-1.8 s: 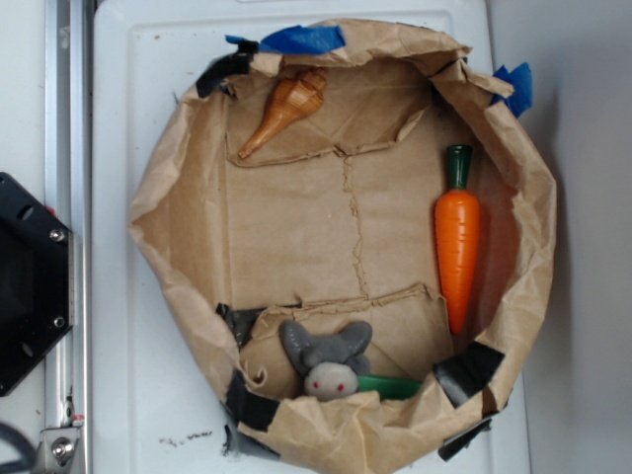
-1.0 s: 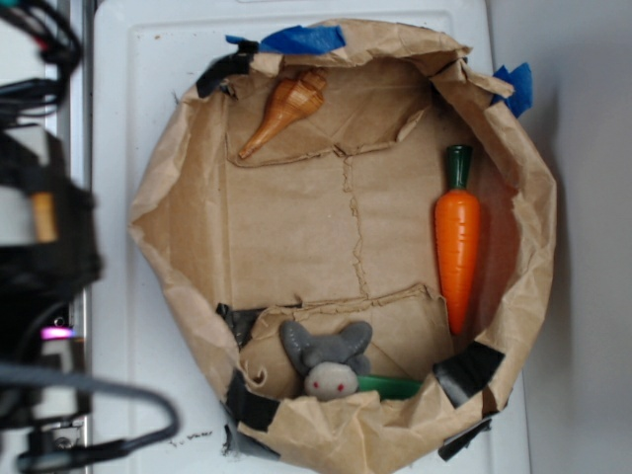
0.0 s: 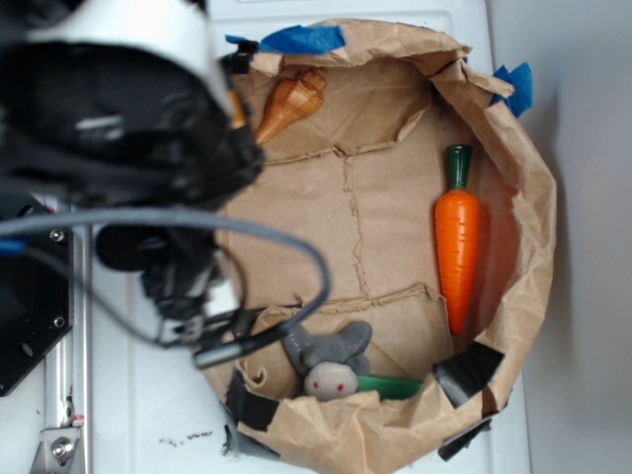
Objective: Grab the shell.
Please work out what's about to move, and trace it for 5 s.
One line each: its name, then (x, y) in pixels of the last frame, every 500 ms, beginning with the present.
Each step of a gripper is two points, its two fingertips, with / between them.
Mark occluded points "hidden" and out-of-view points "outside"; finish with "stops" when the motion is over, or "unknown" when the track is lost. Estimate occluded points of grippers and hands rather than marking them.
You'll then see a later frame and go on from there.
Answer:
robot's right gripper: (180, 159)/(216, 281) (287, 145)/(324, 260) (337, 155)/(373, 254) (325, 155)/(359, 243) (297, 115)/(326, 202) (295, 82)/(327, 172) (295, 82)/(327, 172) (297, 85)/(345, 165) (293, 121)/(348, 192) (284, 105)/(342, 172) (290, 63)/(350, 129)

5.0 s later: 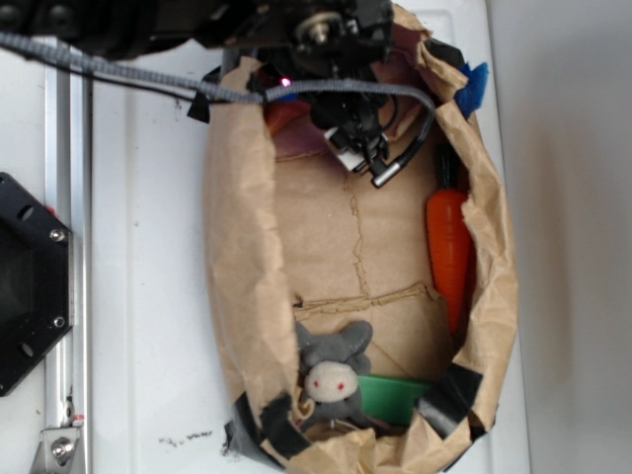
brown spiral seashell: (291, 104) (296, 102) (292, 106) (287, 111) (282, 118) (279, 124) (279, 118) (280, 120) (282, 132) (265, 175) (265, 185)
robot's right gripper: (290, 63)/(350, 129) (310, 46)/(367, 113) (311, 60)/(354, 132) (306, 87)/(331, 165) (304, 101)/(323, 180) (291, 87)/(318, 166) (287, 63)/(329, 137) (285, 67)/(324, 140) (297, 94)/(321, 148) (299, 112)/(309, 136) (300, 115)/(308, 136)

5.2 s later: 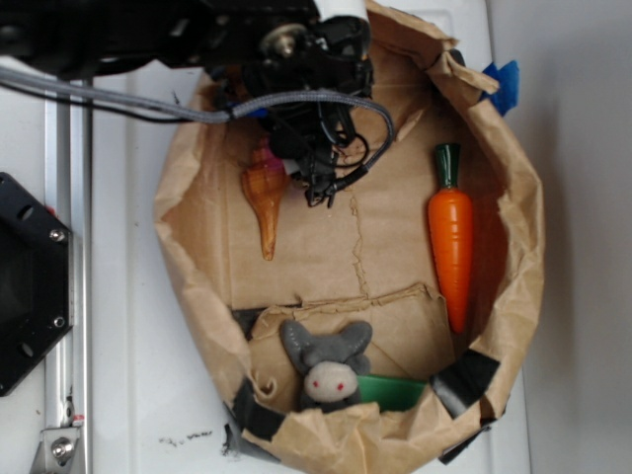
brown spiral seashell: (265, 190) (261, 186) (258, 182) (257, 184) (256, 187) (258, 185) (259, 185) (257, 190) (260, 195) (252, 199) (247, 198)
orange toy carrot: (450, 235) (448, 235) (446, 234) (445, 234) (445, 234) (427, 235) stops
robot's right gripper: (298, 118)/(307, 141) (267, 101)/(292, 158) (253, 92)/(288, 170) (249, 114)/(284, 189) (233, 114)/(295, 175) (231, 117)/(305, 165) (246, 117)/(315, 168) (275, 130)/(333, 184) (284, 143)/(321, 180) (280, 148)/(307, 175) (276, 144)/(303, 173)

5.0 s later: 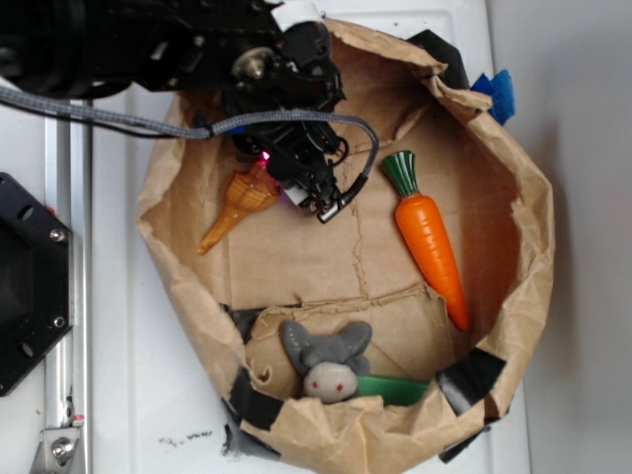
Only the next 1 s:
brown spiral seashell: (247, 198) (263, 212) (257, 233)
orange toy carrot: (427, 236) (430, 235) (456, 229)
robot's right gripper: (276, 144)/(303, 173) (314, 152)/(336, 189) (329, 173)/(350, 221)

